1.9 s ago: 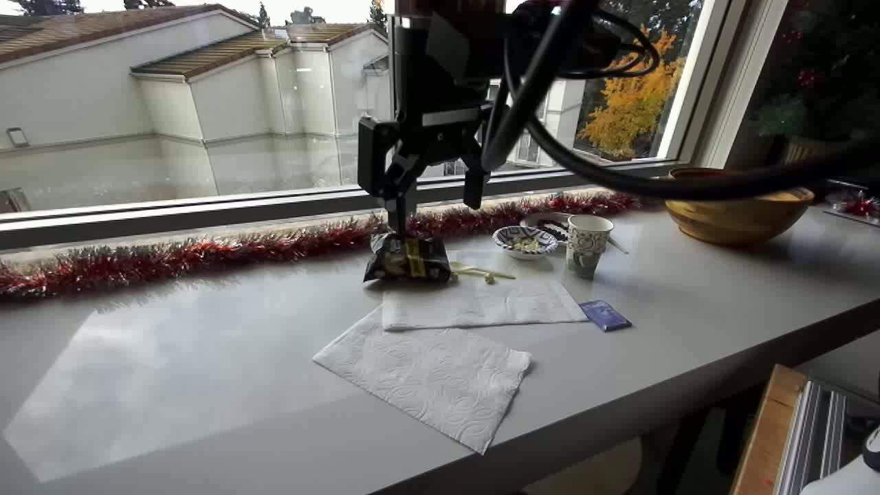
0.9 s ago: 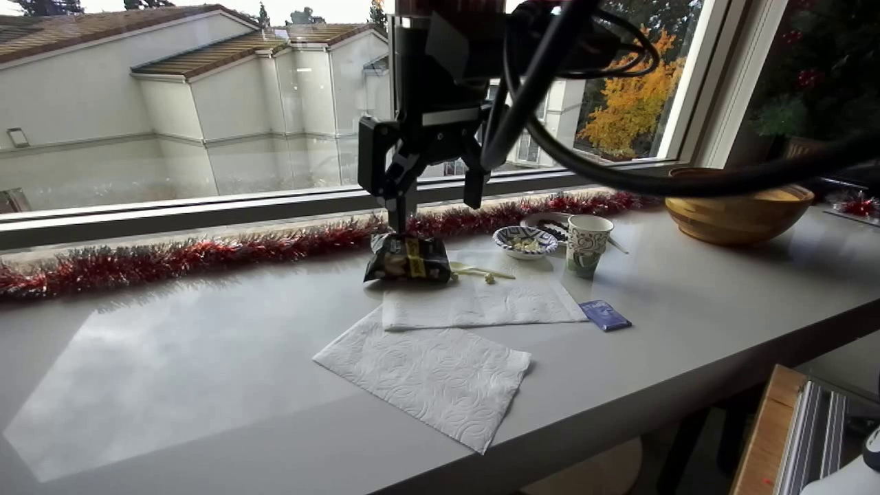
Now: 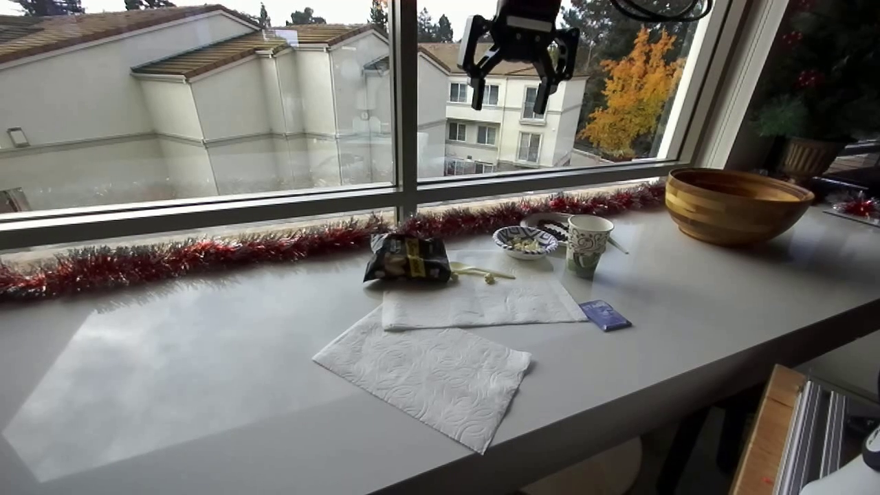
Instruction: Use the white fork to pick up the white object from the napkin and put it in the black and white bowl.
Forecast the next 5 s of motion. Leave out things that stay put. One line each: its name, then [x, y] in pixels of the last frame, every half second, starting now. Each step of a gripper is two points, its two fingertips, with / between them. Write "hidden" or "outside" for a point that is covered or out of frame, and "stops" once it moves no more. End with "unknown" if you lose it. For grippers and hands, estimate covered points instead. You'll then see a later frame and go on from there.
gripper: [536, 112]/[478, 109] [599, 112]/[553, 108] [640, 126]/[598, 124] [641, 153]/[601, 154] [643, 163]/[603, 164] [656, 182]/[620, 184] [651, 209]/[618, 213] [642, 224]/[610, 227] [650, 231]/[615, 234] [652, 233]/[617, 238] [650, 237]/[616, 242]

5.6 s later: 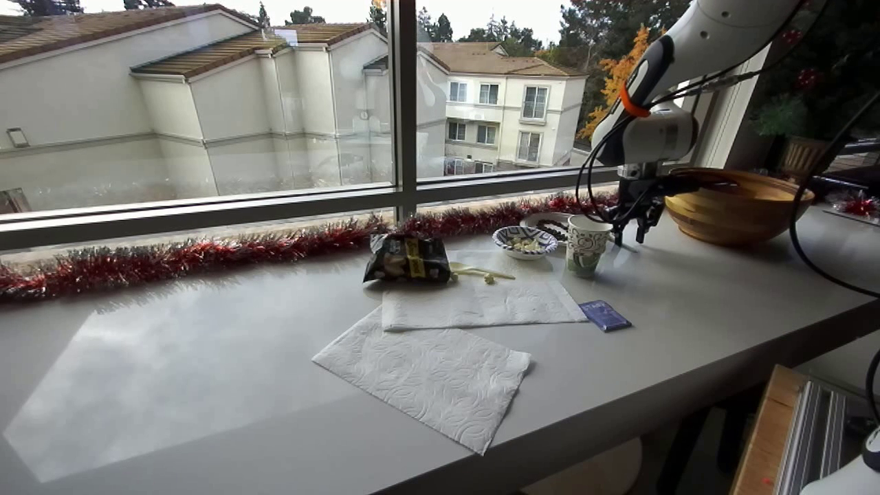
white plastic fork: [608, 239] [615, 239] [616, 239] [616, 239] [616, 239] [617, 239] [617, 239] [633, 227] [649, 207] [664, 186] [678, 168]
gripper: [639, 241]/[619, 244] [633, 242]/[626, 244] [641, 240]/[627, 244] [639, 240]/[628, 244] [633, 243]/[628, 244] [636, 243]/[628, 246] [633, 243]/[630, 244] [647, 236]/[643, 237] [685, 226]/[681, 227] [701, 202]/[697, 204] [704, 161]/[702, 164]

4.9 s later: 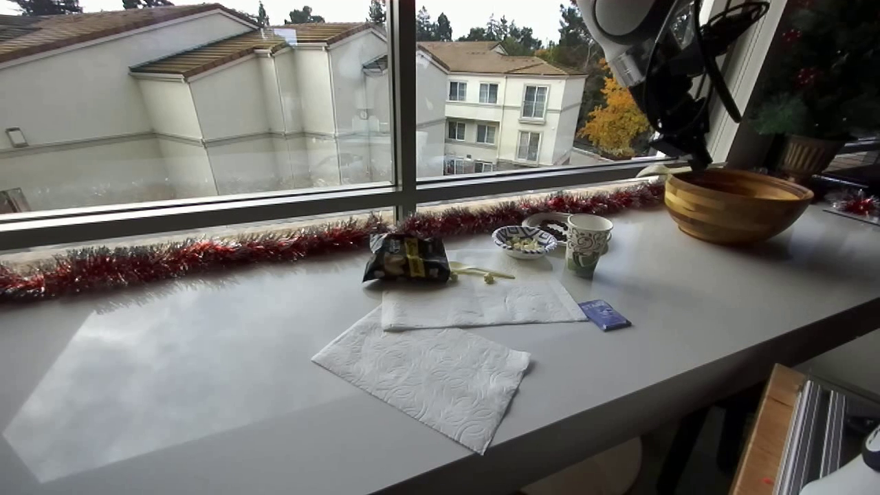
white plastic fork: [678, 168] [678, 169] [656, 186] [622, 206] [587, 221] [568, 230] [555, 234] [536, 245] [525, 254] [521, 256] [520, 260]
gripper: [704, 164]/[701, 168] [706, 161]/[703, 164] [684, 173]/[682, 177] [643, 199]/[644, 202] [606, 205]/[608, 207] [589, 213]/[591, 215] [575, 218]/[576, 221] [549, 235]/[550, 237] [541, 241]/[542, 244] stops

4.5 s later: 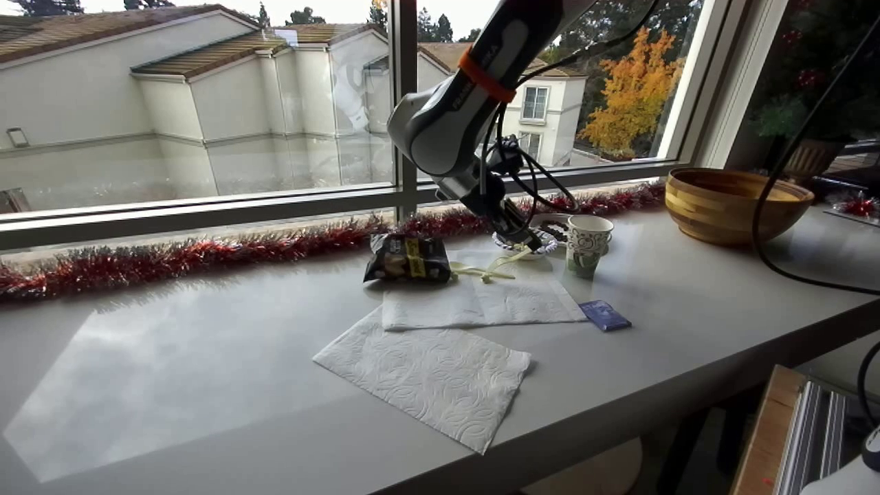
black snack bag: [408, 258] [408, 258] [408, 258] [408, 258] [405, 257] [403, 257] [400, 256] [399, 256] [397, 255] [392, 254] [390, 254]
folded white napkin: [480, 302] [480, 302] [480, 302] [479, 302] [477, 301] [473, 301] [470, 300] [467, 300] [465, 300] [459, 300] [456, 300]
embossed white paper towel: [429, 371] [429, 371] [429, 371] [429, 371] [427, 370] [424, 368] [421, 366] [419, 364] [416, 363] [410, 360] [406, 359]
pale yellow plastic utensil: [481, 272] [481, 272] [481, 272] [481, 272] [478, 272] [476, 272] [473, 271] [472, 271] [469, 271] stops

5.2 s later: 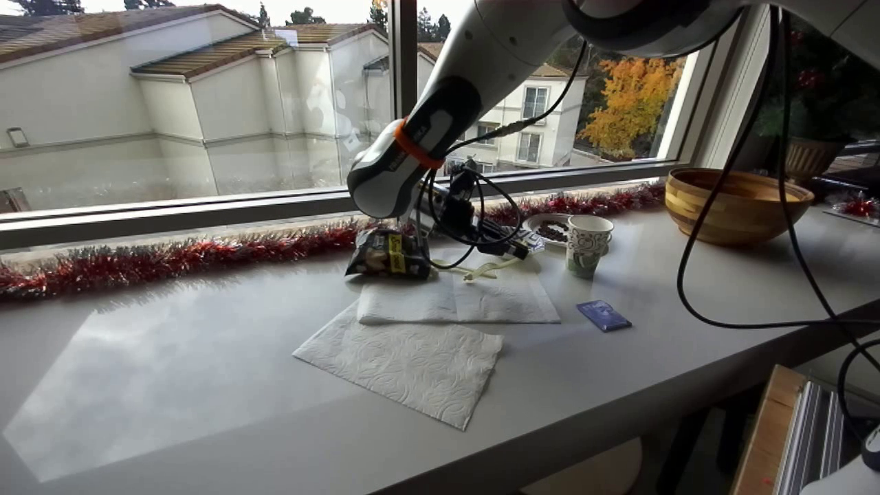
white plastic fork: [506, 263] [509, 239] [523, 217] [531, 211] [534, 213] [539, 213] [542, 221] [546, 229] [547, 237] [543, 242] [537, 246]
small white popcorn piece: [469, 278] [470, 255] [480, 229] [492, 218] [499, 218] [508, 215] [513, 220] [518, 230] [518, 239] [515, 245] [513, 246]
gripper: [525, 250]/[526, 253] [531, 226]/[531, 228] [548, 204]/[547, 206] [555, 200]/[554, 202] [562, 204]/[559, 206] [560, 206]/[557, 208] [559, 215]/[556, 217] [562, 223]/[558, 225] [562, 228]/[558, 230] [559, 234]/[555, 236] [556, 241]/[552, 242]

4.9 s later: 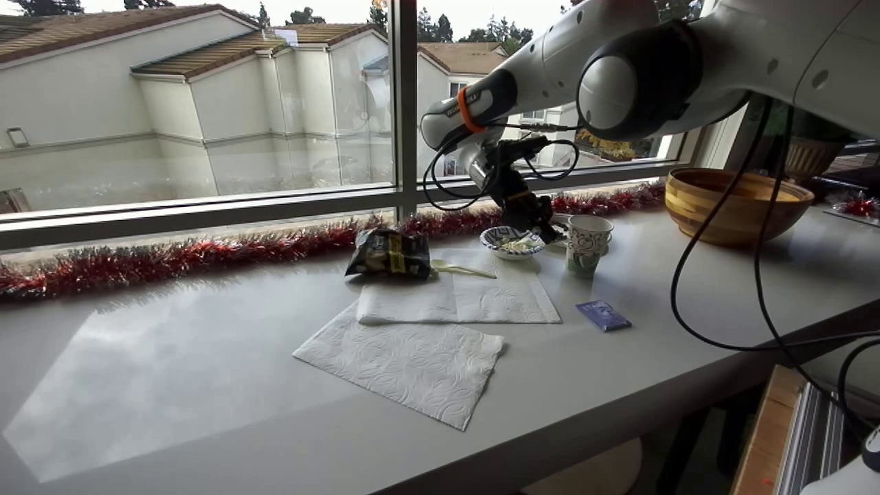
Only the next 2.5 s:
white plastic fork: [539, 245] [533, 249] [529, 267] [527, 279] stops
gripper: [557, 238]/[553, 240] [550, 246]/[546, 248] [548, 247]/[543, 249] [545, 235]/[526, 243] [508, 200]/[489, 211] [464, 151]/[449, 164]

